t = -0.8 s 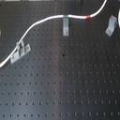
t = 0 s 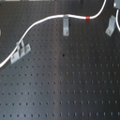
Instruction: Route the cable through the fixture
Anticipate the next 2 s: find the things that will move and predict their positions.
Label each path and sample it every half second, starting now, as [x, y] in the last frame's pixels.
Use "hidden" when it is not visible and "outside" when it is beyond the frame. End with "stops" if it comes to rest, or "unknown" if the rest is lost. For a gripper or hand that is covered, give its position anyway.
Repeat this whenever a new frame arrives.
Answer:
white cable with red band: [60, 16] [61, 16] [61, 14] [60, 13] [60, 11]

